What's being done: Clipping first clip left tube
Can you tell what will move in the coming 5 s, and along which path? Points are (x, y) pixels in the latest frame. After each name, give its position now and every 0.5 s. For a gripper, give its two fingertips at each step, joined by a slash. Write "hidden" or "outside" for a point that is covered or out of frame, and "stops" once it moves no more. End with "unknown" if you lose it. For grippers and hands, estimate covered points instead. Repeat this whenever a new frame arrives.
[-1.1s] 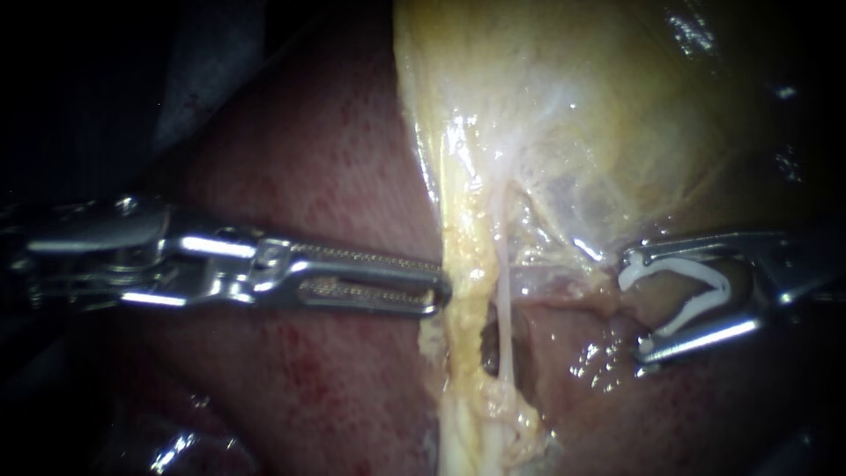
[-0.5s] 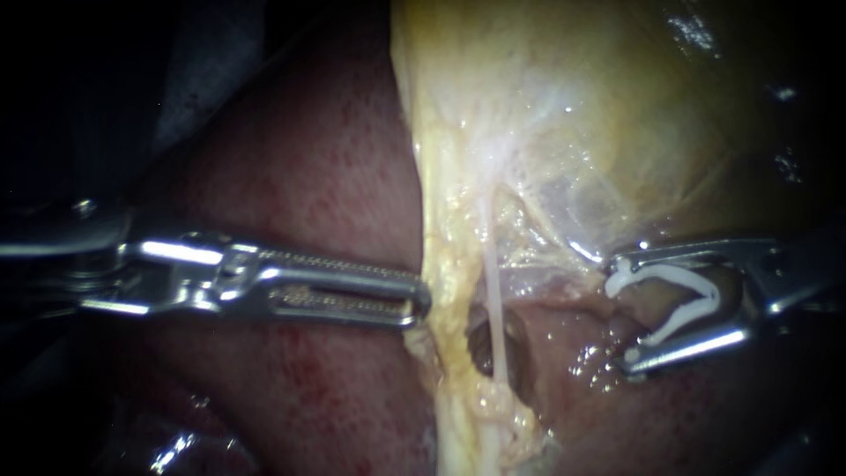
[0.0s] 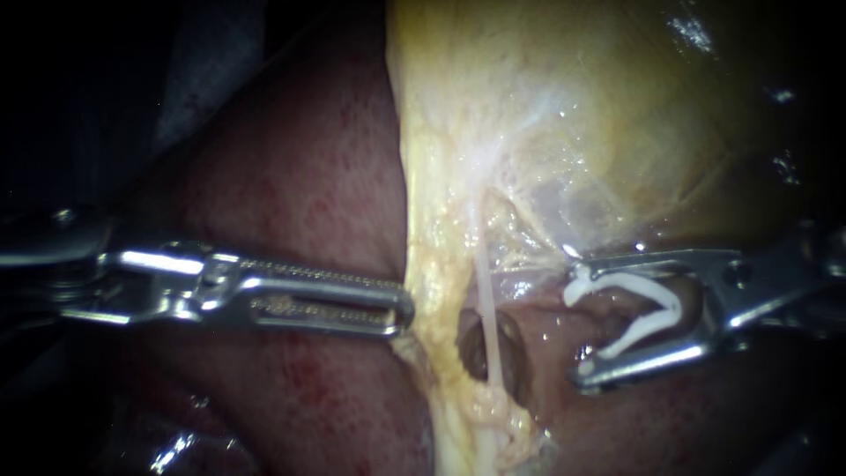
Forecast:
white surgical clip: (628, 313) (563, 340) (529, 352) (504, 375) (477, 390) (449, 413) (462, 406) (481, 391) (464, 394) (434, 415) (432, 409)
yellowish tissue tube: (442, 331) (442, 331) (444, 332) (447, 334) (446, 339) (438, 347) (443, 347) (451, 343) (444, 342) stops
left gripper: (410, 301)/(407, 319) (413, 305)/(412, 322) (417, 307)/(416, 323) (420, 308)/(418, 325) (422, 308)/(420, 325) (425, 307)/(422, 324) stops
right gripper: (567, 272)/(578, 386) (510, 296)/(509, 405) (482, 309)/(476, 413) (460, 334)/(454, 430) (435, 353)/(430, 446) (406, 375)/(406, 469) (418, 367)/(418, 465) (438, 354)/(436, 454) (422, 358)/(419, 456) (391, 387)/(391, 474) (390, 379)/(389, 467)

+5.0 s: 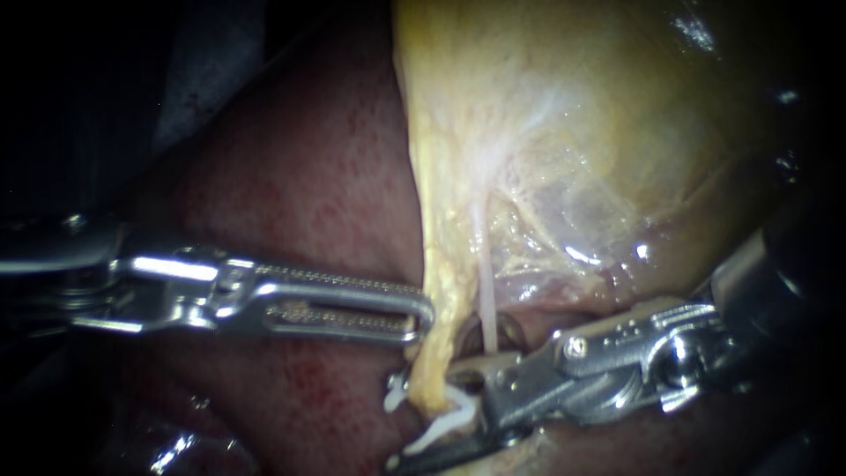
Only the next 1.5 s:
right gripper: (390, 379)/(389, 467) (393, 378)/(391, 455) (382, 403)/(382, 422) (387, 399)/(386, 418)

